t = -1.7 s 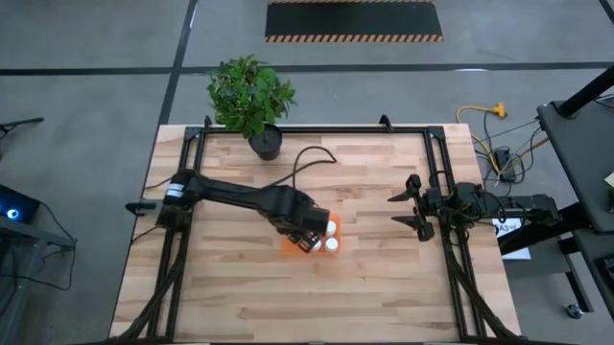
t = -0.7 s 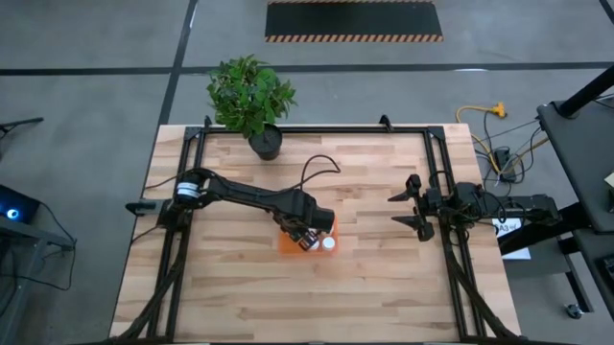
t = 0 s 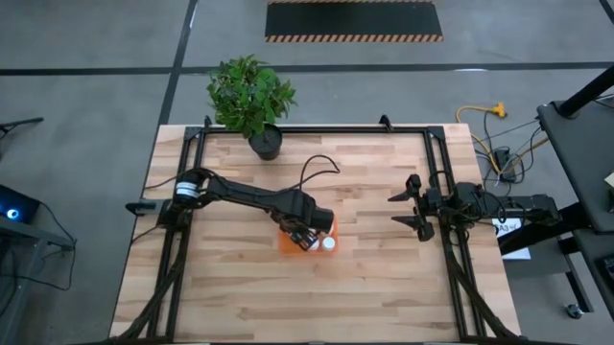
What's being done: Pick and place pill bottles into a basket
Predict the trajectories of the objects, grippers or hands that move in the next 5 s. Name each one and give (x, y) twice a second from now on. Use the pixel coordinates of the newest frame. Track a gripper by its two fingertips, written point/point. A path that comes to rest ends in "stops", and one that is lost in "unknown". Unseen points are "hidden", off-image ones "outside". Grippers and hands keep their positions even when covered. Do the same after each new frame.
robot's left gripper: (288, 222)/(296, 232) (285, 208)/(296, 216) (266, 203)/(277, 209) (263, 203)/(275, 208) (264, 201)/(275, 205) (265, 200)/(276, 204) (267, 201)/(274, 203) (272, 203)/(272, 203) (281, 211)/(285, 213) (279, 210)/(288, 215) (279, 207)/(290, 212)

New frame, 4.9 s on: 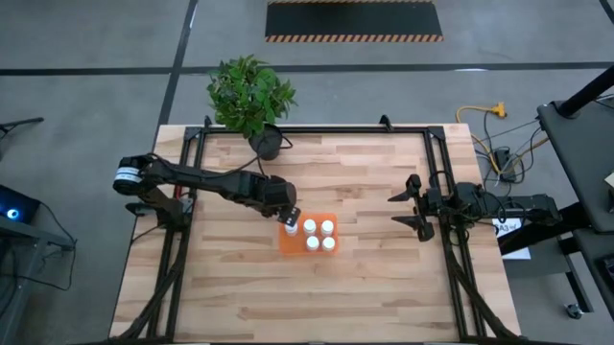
robot's left gripper: (279, 208)/(290, 213) (278, 206)/(289, 209) (264, 193)/(276, 198) (267, 195)/(278, 199) (269, 194)/(281, 197) (269, 193)/(281, 196) (269, 191)/(281, 195) (272, 194)/(283, 198) (274, 197)/(285, 201) stops

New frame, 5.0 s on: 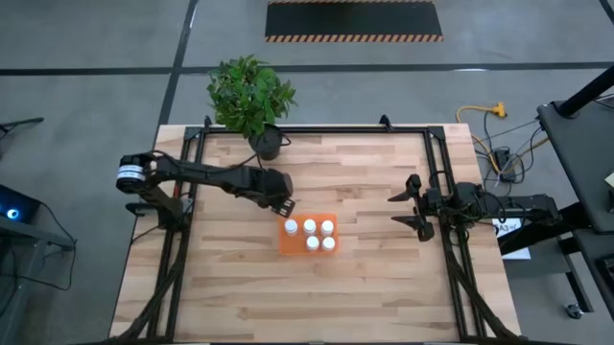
robot's left gripper: (276, 199)/(283, 203) (283, 198)/(289, 204) (286, 205)/(291, 212) (283, 210)/(286, 219) (300, 218)/(302, 227) (298, 233)/(300, 243) (294, 236)/(296, 246) stops

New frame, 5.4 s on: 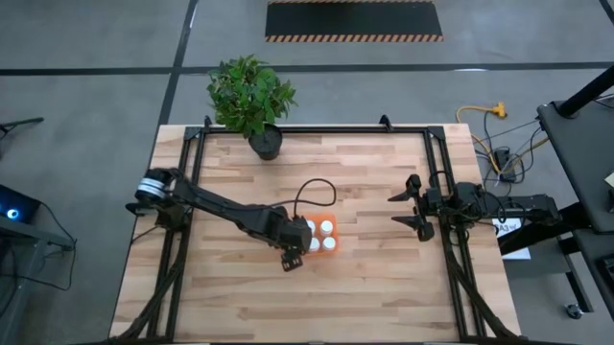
robot's left gripper: (295, 236)/(300, 251) (295, 228)/(300, 244) (298, 215)/(302, 232) (317, 216)/(315, 234) (277, 183)/(276, 200) (245, 177)/(243, 194) (198, 159)/(193, 178) (201, 169)/(196, 187) (236, 189)/(234, 206) (245, 200)/(243, 216) (247, 202)/(245, 218)

